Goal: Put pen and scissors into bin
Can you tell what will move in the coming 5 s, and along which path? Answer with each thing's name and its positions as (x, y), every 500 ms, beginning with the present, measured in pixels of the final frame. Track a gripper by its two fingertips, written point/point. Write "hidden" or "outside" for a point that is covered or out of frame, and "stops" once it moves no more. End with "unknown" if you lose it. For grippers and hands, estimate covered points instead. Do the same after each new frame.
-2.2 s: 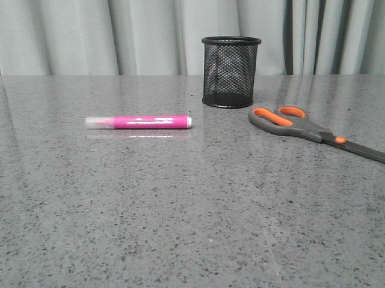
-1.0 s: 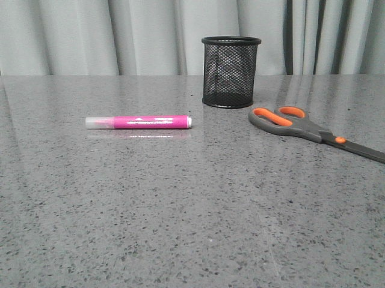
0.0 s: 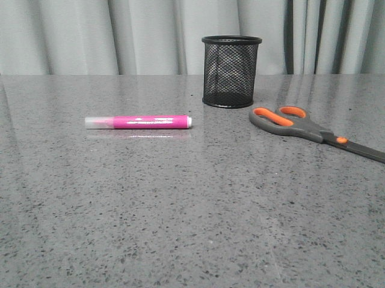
pink marker pen: (139, 122) (139, 122) (139, 122) (139, 122) (141, 118) (150, 97) (159, 76) (196, 31) (240, 0) (238, 24) (229, 60)
robot's left gripper: outside outside outside outside (133, 72)/(131, 86) (158, 113)/(155, 128) (152, 123)/(151, 126) outside outside outside outside

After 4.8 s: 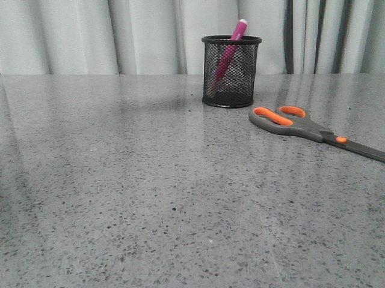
grey and orange scissors: (315, 131) (315, 131) (315, 131) (315, 131) (315, 131) (314, 131) (306, 114) (292, 28) (257, 0) (228, 13) (226, 36)
robot's right gripper: outside outside (362, 48)/outside (325, 91)/(352, 88) (311, 136)/(335, 125) (299, 142)/(323, 130) (300, 134)/(311, 129) outside outside outside (214, 29)/(226, 29)

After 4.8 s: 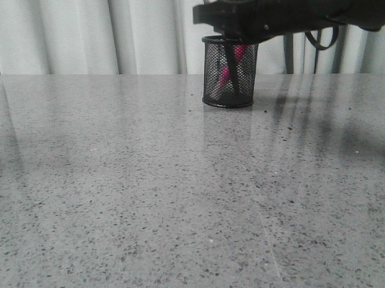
grey and orange scissors: (226, 34) (227, 40) (222, 42) (218, 43) stops
robot's right gripper: (211, 22)/(224, 22) (213, 29)/(227, 29) outside outside stops

